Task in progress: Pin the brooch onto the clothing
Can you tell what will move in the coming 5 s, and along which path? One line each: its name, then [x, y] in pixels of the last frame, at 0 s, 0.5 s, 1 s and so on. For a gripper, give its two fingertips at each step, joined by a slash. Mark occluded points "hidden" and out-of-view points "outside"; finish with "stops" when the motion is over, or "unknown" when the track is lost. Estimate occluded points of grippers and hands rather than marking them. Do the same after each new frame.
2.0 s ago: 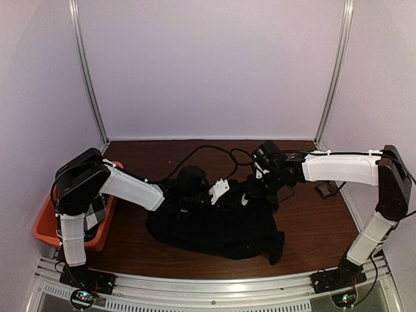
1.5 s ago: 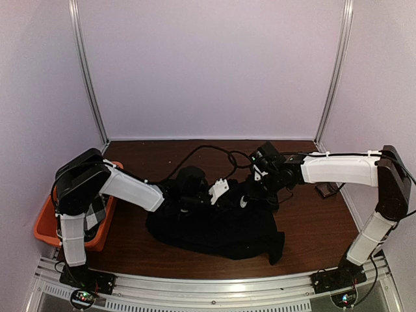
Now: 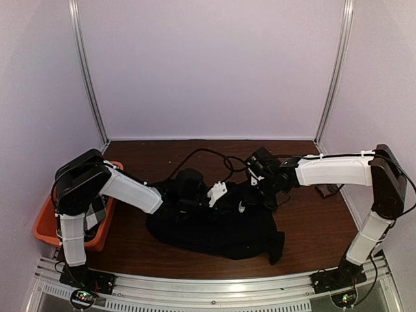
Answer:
round white brooch: [242, 207] [241, 208] [239, 210] [238, 213] [237, 216] [236, 219] [236, 222] [237, 224] stops
left gripper: [228, 213]/[229, 209] [228, 213]/[229, 209] [228, 214]/[230, 210] [229, 214]/[230, 210] [228, 216]/[230, 211] [226, 217]/[228, 211] [225, 219]/[227, 212] [225, 221]/[227, 215] [226, 223]/[229, 218] stops
right gripper: [244, 206]/[242, 203] [243, 207]/[241, 204] [241, 210]/[240, 206] [240, 212]/[238, 209] [239, 215]/[237, 212] [238, 219]/[236, 216] [238, 222]/[236, 219] [239, 223]/[236, 221] stops

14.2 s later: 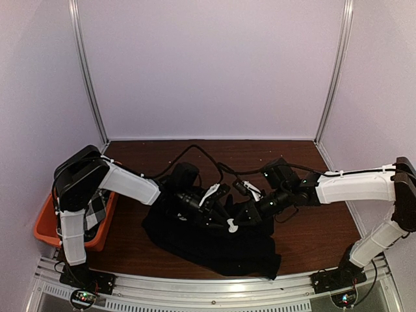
round white brooch: [232, 226] [231, 226] [231, 228] [231, 227] [231, 227] [232, 228] [232, 228] [233, 228] [232, 229] [233, 228] [240, 220]
left gripper: [224, 227]/[231, 219] [224, 227]/[231, 220] [224, 228]/[231, 221] [224, 228]/[230, 221] [225, 228]/[229, 223] [227, 228]/[230, 225] [228, 228]/[231, 227] [229, 228]/[232, 226] [226, 229]/[229, 224] [217, 224]/[222, 213] [200, 211]/[209, 201]
right gripper: [235, 224]/[233, 222] [235, 225]/[233, 222] [235, 226]/[233, 223] [234, 225]/[232, 223] [234, 225]/[232, 223] [234, 226]/[232, 223] [235, 227]/[233, 224] [235, 226]/[233, 224] [235, 227]/[233, 225] [236, 226]/[234, 224] [243, 219]/[241, 216]

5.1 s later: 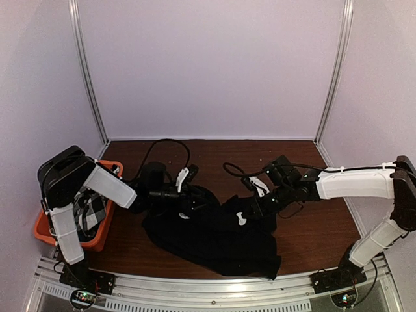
round white brooch: [241, 218] [237, 231] [236, 232] stops
left gripper: [197, 209]/[207, 200] [193, 201]/[203, 193] [192, 206]/[202, 197] [187, 216]/[197, 211] [185, 218]/[194, 213] [185, 206]/[197, 198] [186, 212]/[197, 205] [186, 218]/[198, 213] [186, 217]/[198, 210] [186, 216]/[199, 209] [196, 223]/[204, 218]
right gripper: [244, 218]/[242, 214] [250, 227]/[241, 219] [248, 220]/[239, 212] [250, 208]/[241, 198] [250, 210]/[240, 199] [245, 207]/[236, 196] [245, 207]/[236, 197] [245, 208]/[236, 197] [245, 209]/[236, 198] [245, 209]/[236, 198] [237, 202]/[228, 194]

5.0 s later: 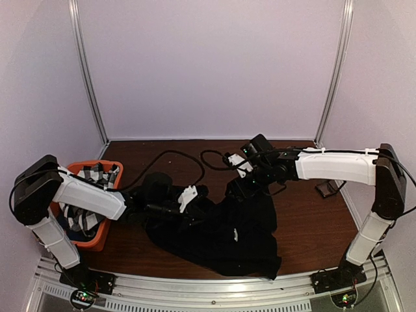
round white brooch: [235, 235] [235, 235] [236, 233] [241, 228] [242, 234] stops
left gripper: [196, 224]/[205, 219] [192, 229]/[198, 225] [192, 227]/[196, 224] [193, 214]/[198, 210] [193, 211]/[199, 206] [198, 215]/[205, 210] [205, 216]/[214, 210] [203, 218]/[214, 212] stops
right gripper: [237, 201]/[227, 194] [230, 203]/[223, 197] [238, 200]/[233, 195] [257, 193]/[253, 188] [269, 214]/[265, 209] [273, 229]/[268, 223] [272, 225]/[266, 216] [262, 208]/[254, 198] stops

